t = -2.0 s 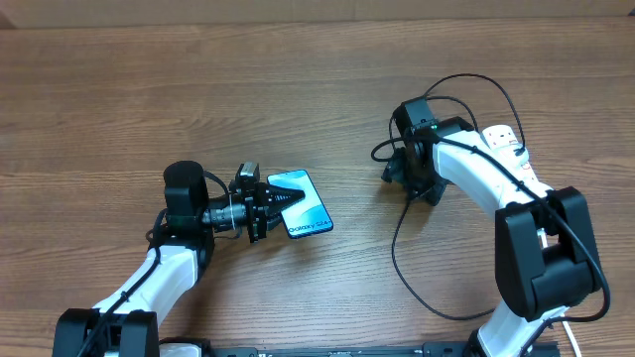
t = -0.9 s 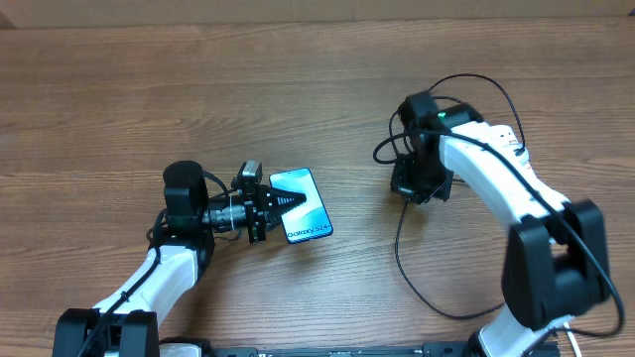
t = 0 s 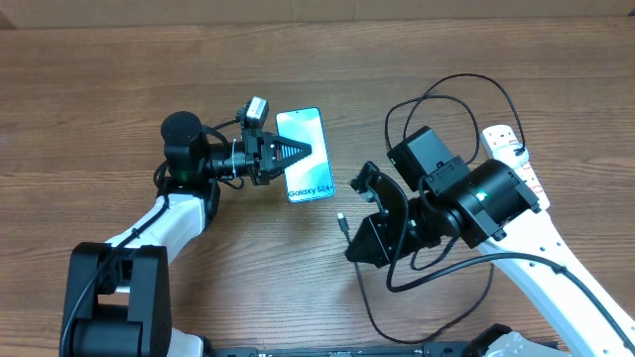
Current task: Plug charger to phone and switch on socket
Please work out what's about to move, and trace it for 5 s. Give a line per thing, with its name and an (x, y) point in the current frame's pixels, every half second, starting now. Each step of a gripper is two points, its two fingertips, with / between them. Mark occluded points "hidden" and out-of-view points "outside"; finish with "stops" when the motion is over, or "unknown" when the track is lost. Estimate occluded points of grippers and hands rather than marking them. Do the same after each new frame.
right gripper: (346, 254)/(350, 259) (326, 244)/(330, 249) (317, 234)/(321, 239) (316, 233)/(320, 238) (315, 233)/(319, 238) stops

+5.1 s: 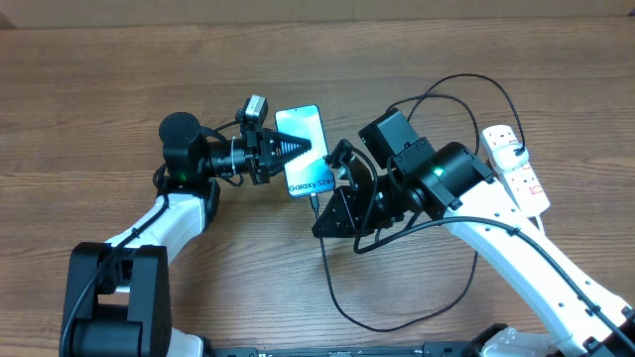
right gripper: (312, 230)/(316, 235) (308, 217)/(312, 222) (317, 214)/(324, 222) (318, 219)/(327, 225) (312, 229)/(325, 230) (306, 239)/(323, 235) (304, 237)/(322, 233) (301, 235)/(320, 231) (300, 239)/(319, 235) (301, 243)/(320, 240) (303, 237)/(321, 236)

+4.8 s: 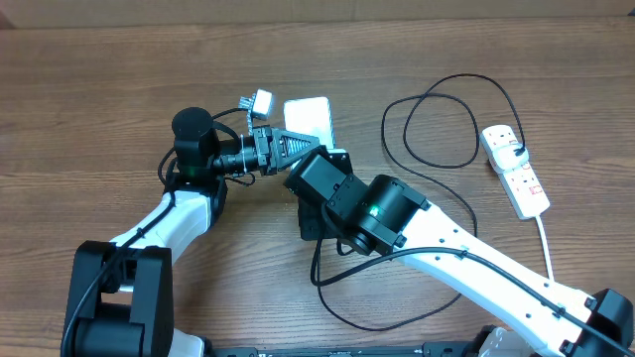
Galaxy smartphone with blue screen: (312, 145) (313, 147) (318, 150) (318, 184) (297, 202) (287, 204) (288, 213) (284, 209) (279, 206) stops
left gripper: (320, 141)/(316, 146) (322, 143)/(318, 148) (327, 146)/(323, 151) (327, 181)/(322, 184) (306, 199)/(300, 202) (295, 201)/(290, 204) (297, 210)/(291, 213) (293, 207)/(286, 210) (288, 204)/(281, 207) (282, 203)/(276, 205) (282, 210)/(275, 210)
right gripper: (304, 238)/(321, 236) (303, 236)/(321, 235) (304, 237)/(323, 236) (325, 240)/(347, 241) (334, 237)/(358, 241) (333, 234)/(357, 239) (334, 233)/(358, 237) (334, 231)/(358, 236) (333, 230)/(358, 235) (331, 227)/(356, 233) (323, 219)/(349, 226)

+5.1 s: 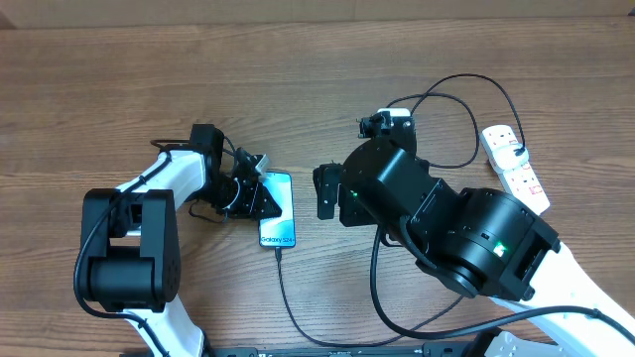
left gripper: (282, 212)/(275, 211) (283, 200)/(271, 202) (269, 189)/(261, 192) (238, 154)/(231, 175) (202, 213)/(198, 281) (200, 232)/(200, 297) (200, 240)/(199, 307) stops
right gripper: (321, 217)/(347, 224) (320, 217)/(346, 224) (316, 214)/(340, 219) (349, 198)/(369, 205) (470, 147)/(487, 175) (562, 139)/(571, 159) (538, 155)/(543, 161) (526, 160)/(529, 163) (523, 163)/(526, 166) stops

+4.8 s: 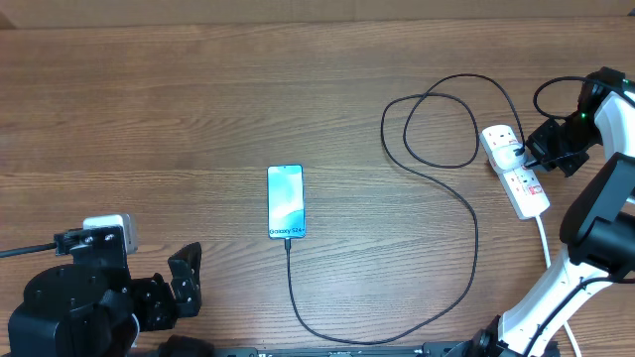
left gripper: (198, 242)/(198, 308) (198, 242)/(198, 308) (191, 249)/(193, 316) (184, 256)/(187, 323) (169, 278)/(173, 338) outside outside outside outside outside outside

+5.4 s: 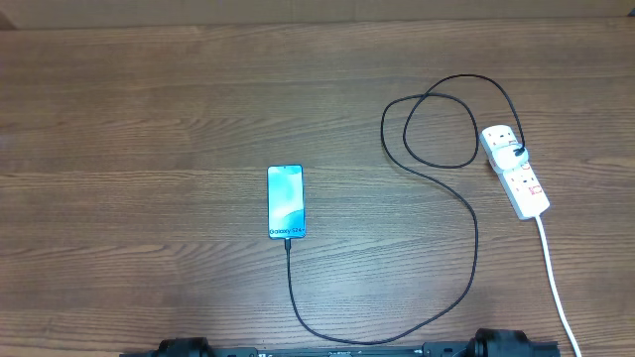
right gripper: outside outside (527, 218)/(576, 211) (488, 185)/(520, 197) (490, 186)/(520, 206) (491, 186)/(521, 206) (491, 186)/(522, 204) (484, 188)/(524, 202) (478, 190)/(526, 201) stops

